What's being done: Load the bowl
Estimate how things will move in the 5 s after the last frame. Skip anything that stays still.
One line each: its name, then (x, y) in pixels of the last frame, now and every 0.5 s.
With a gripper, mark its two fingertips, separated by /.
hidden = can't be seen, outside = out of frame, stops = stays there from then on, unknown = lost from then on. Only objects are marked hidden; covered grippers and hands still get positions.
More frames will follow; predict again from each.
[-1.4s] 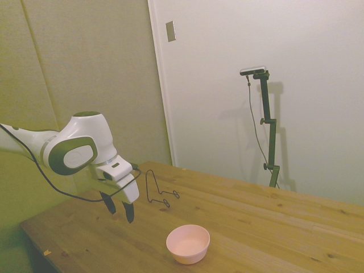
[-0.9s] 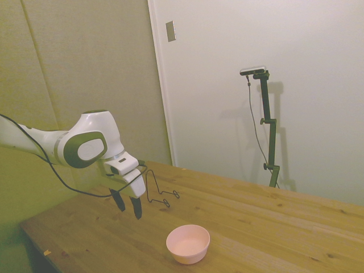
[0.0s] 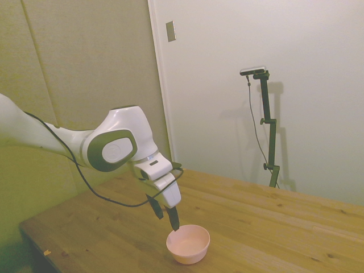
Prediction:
pink bowl: (188, 244) (188, 244) (188, 244) (188, 244) (188, 244) (191, 242) (190, 217) (183, 202) (176, 188) (168, 175) (164, 175)
gripper: (174, 226)/(160, 215) (188, 229)/(173, 220) (190, 234)/(176, 224) (186, 234)/(175, 226) (183, 238)/(177, 233) (181, 235)/(181, 235) (180, 210)/(180, 210) (165, 177)/(165, 177) (163, 168)/(163, 168) (159, 164)/(159, 164) (153, 165)/(153, 165)

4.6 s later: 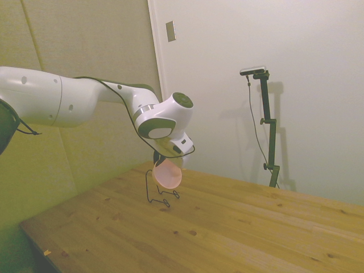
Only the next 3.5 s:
pink bowl: (167, 173) (163, 176) (160, 178) (159, 181) (160, 184) stops
gripper: (158, 164)/(158, 164) (153, 165)/(153, 165) (153, 167)/(153, 167) (152, 170)/(152, 170) (152, 173)/(152, 173) (154, 175)/(154, 175) (156, 176)/(153, 172) (168, 181)/(157, 171)

